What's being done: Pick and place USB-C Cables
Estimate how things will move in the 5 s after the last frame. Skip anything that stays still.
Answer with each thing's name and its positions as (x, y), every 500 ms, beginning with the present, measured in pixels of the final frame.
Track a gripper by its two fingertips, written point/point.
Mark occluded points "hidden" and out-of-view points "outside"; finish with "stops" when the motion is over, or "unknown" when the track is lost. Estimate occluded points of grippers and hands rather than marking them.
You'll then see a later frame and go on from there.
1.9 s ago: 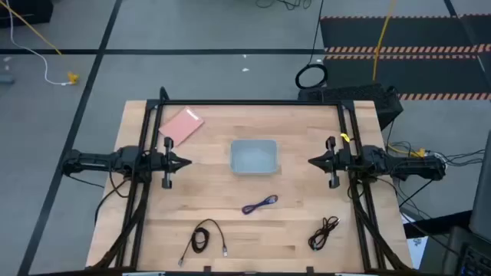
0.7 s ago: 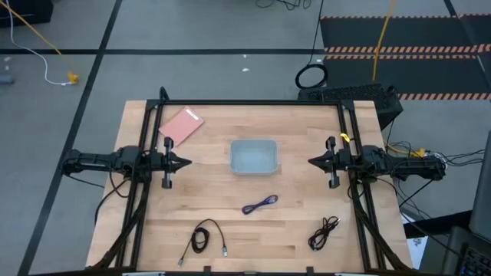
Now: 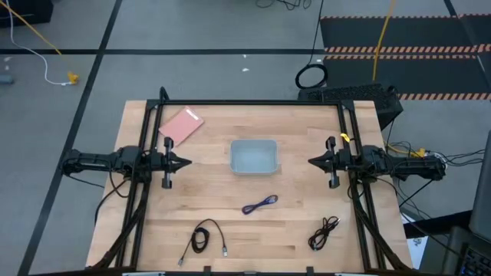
robot's left gripper: (192, 162)/(192, 163) (192, 162)/(192, 163) (192, 162)/(192, 163) (192, 162)/(192, 162) (192, 160)/(192, 160) (192, 160)/(192, 160) (191, 162)/(191, 162) (201, 167)/(201, 167) (219, 173)/(219, 173) (225, 173)/(225, 173) (225, 172)/(225, 172)
robot's right gripper: (308, 162)/(308, 162) (308, 162)/(308, 162) (309, 166)/(309, 166) (315, 163)/(315, 163) (315, 169)/(315, 169) (319, 209)/(319, 209) (328, 229)/(328, 229) (328, 231)/(328, 224) (328, 231)/(328, 223) (332, 233)/(331, 226) (328, 236)/(328, 236)

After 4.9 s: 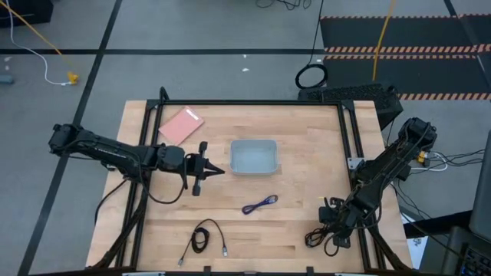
black bundled cable: (321, 232) (308, 236) (287, 204) (269, 173) (256, 162) stops
robot's left gripper: (225, 172)/(225, 172) (226, 171)/(226, 171) (226, 171)/(226, 171) (226, 170)/(226, 171) (226, 168)/(226, 169) (227, 166)/(226, 167) (227, 166)/(227, 166) (227, 166)/(226, 167) (223, 186)/(222, 186) (214, 231)/(212, 235) (217, 224)/(212, 235)
robot's right gripper: (330, 234)/(330, 233) (319, 235)/(319, 235) (296, 205)/(296, 204) (278, 173)/(278, 172) (264, 159)/(264, 159) (259, 156)/(260, 155) (257, 157)/(257, 157) (256, 158)/(257, 155) (260, 161)/(261, 153) (270, 173)/(270, 164) (274, 184)/(273, 175)

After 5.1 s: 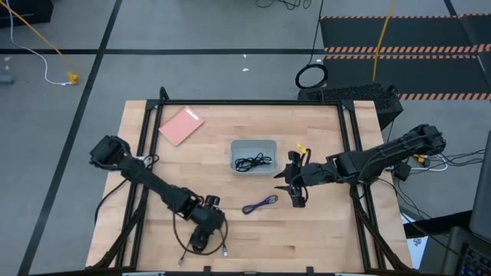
black coiled cable with silver plugs: (202, 241) (200, 242) (199, 242) (199, 242) (201, 240) (208, 238) (212, 235) (215, 234) (218, 235) (222, 234) (228, 217)
robot's left gripper: (217, 223)/(213, 234) (213, 224)/(208, 231) (208, 229)/(204, 236) (210, 226)/(199, 241) (213, 222)/(203, 235) (221, 219)/(212, 232) (223, 213)/(215, 229) (222, 214)/(216, 231) (224, 220)/(221, 226) (225, 222)/(224, 224) (232, 204)/(231, 206)

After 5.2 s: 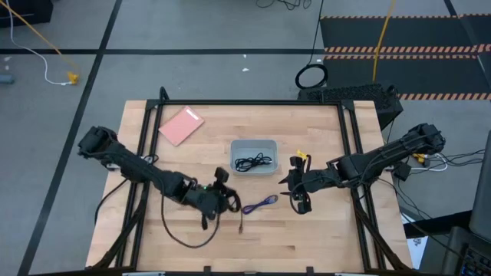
black coiled cable with silver plugs: (231, 207) (247, 167) (250, 156) (253, 145) (253, 145) (251, 146) (248, 148) (248, 149) (248, 151) stops
robot's left gripper: (236, 192)/(235, 194) (248, 153)/(248, 154) (247, 130)/(248, 132) (243, 129)/(244, 131) (243, 135)/(245, 137) (242, 136)/(243, 138) (240, 137)/(244, 141) (240, 138)/(244, 144) (237, 140)/(243, 147) (240, 143)/(246, 151) (248, 158)/(250, 166)
robot's right gripper: (280, 192)/(279, 183) (283, 191)/(282, 183) (293, 191)/(291, 182) (295, 194)/(294, 184) (294, 194)/(293, 185) (295, 194)/(293, 185) (295, 194)/(293, 185) (295, 194)/(294, 185) (295, 194)/(294, 185) (295, 194)/(294, 185) (285, 199)/(284, 191)

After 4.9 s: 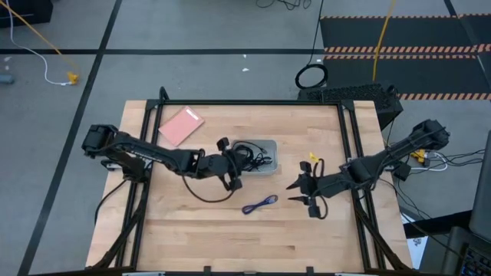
purple bundled cable: (260, 204) (260, 204) (260, 204) (260, 204) (259, 205) (259, 199) (258, 187) (258, 173) (255, 150) stops
robot's left gripper: (247, 155)/(250, 163) (247, 169)/(248, 178) (246, 176)/(247, 185) (246, 177)/(247, 186) (246, 177)/(247, 185) (247, 171)/(248, 180) (247, 166)/(249, 175) (244, 177)/(245, 186) (240, 185)/(241, 193) (241, 183)/(242, 192) (242, 179)/(244, 188)
robot's right gripper: (288, 198)/(287, 189) (274, 204)/(273, 196) (267, 207)/(266, 197) (261, 208)/(259, 196) (260, 204)/(259, 199) (259, 197)/(258, 195) (259, 194)/(258, 193) (260, 172)/(260, 171) (257, 149)/(257, 148) (255, 151)/(256, 150) (255, 152)/(257, 145)

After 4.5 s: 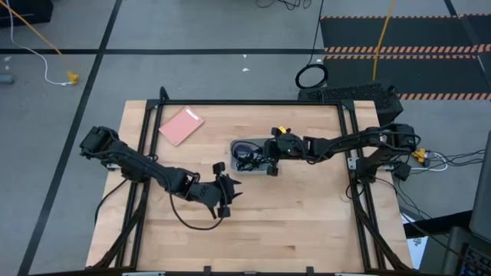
robot's left gripper: (241, 183)/(242, 192) (242, 179)/(244, 188) (236, 175)/(237, 184) (224, 187)/(225, 189) (226, 190)/(226, 190) (219, 182)/(219, 182) (206, 166)/(206, 167) (202, 162)/(202, 163) stops
robot's right gripper: (255, 151)/(256, 150) (255, 152)/(257, 145) (266, 182)/(265, 172) (287, 192)/(287, 191) (300, 193)/(300, 193) (303, 187)/(303, 187) (300, 172)/(300, 172) (302, 168)/(302, 168) (303, 166)/(303, 166) (305, 168)/(305, 168) (307, 168)/(307, 168)

